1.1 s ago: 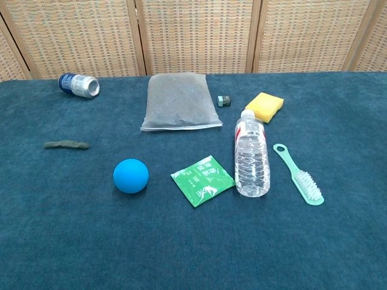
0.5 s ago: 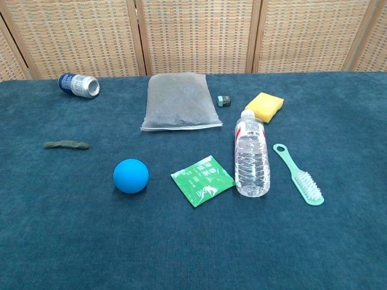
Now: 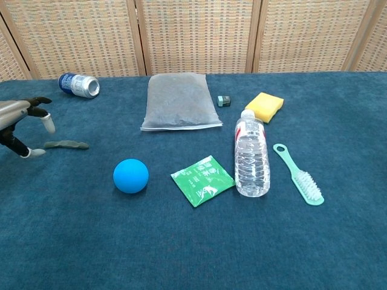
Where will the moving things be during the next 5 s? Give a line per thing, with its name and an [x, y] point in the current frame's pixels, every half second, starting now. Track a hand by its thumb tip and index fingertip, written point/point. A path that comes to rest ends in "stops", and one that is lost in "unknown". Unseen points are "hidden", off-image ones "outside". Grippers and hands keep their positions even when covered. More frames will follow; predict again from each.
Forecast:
dark green clay strip: [67, 144] [67, 144] [67, 144] [66, 143] [86, 127] [127, 98] [191, 86] [238, 81] [252, 79] [255, 80] [256, 77]
left robot hand: [44, 152]/[52, 132] [51, 150]/[56, 136] [53, 151]/[56, 140] [53, 147]/[56, 140] [75, 133]/[78, 127] [119, 111]/[121, 106] [183, 103]/[184, 99] [227, 101]/[227, 98] [239, 100]/[239, 97] [241, 101]/[242, 97] [243, 99]/[243, 95]
right robot hand: outside outside outside outside outside outside [348, 83]/[314, 24] [299, 85]/[272, 42] [272, 80]/[256, 53] [266, 79]/[255, 57] [261, 79]/[251, 62]

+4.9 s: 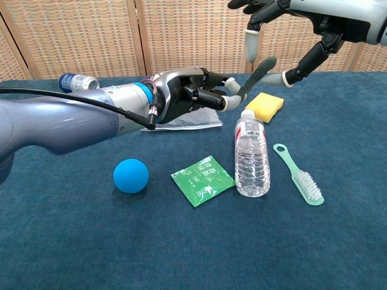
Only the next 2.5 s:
dark green clay strip: [256, 77] [255, 78] [255, 79] [256, 78] [268, 72] [288, 79]
left robot hand: [242, 98]/[243, 94] [244, 101]/[244, 97] [245, 101]/[246, 97] [238, 100]/[238, 96] [188, 100]/[188, 96] [106, 82]/[109, 79]
right robot hand: [261, 79]/[251, 61] [261, 77]/[255, 65] [260, 74]/[258, 68] [265, 73]/[262, 67] [283, 68]/[280, 64] [305, 71]/[301, 67]

